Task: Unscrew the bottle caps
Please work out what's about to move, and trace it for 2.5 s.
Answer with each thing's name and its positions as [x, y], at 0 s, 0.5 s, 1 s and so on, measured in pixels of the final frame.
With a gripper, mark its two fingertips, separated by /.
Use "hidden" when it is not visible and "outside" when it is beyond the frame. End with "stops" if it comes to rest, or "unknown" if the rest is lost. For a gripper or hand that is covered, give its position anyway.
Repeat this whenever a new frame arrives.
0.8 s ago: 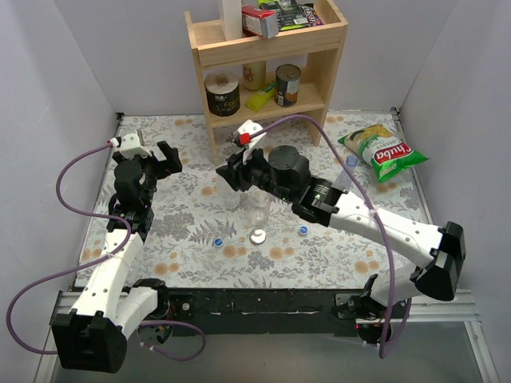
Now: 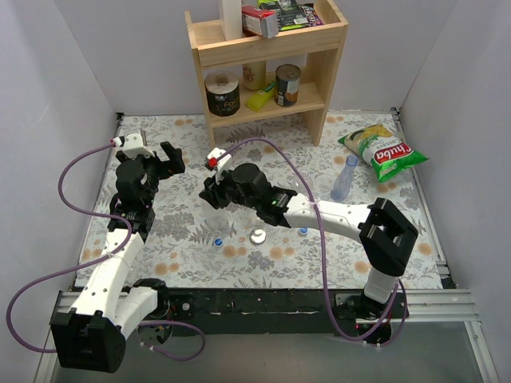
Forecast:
robot's right gripper: [200, 193]/[206, 187] [196, 197]/[205, 186] [193, 201]/[208, 182] [211, 166]/[230, 148] [321, 131]/[348, 128] [347, 139]/[376, 140]

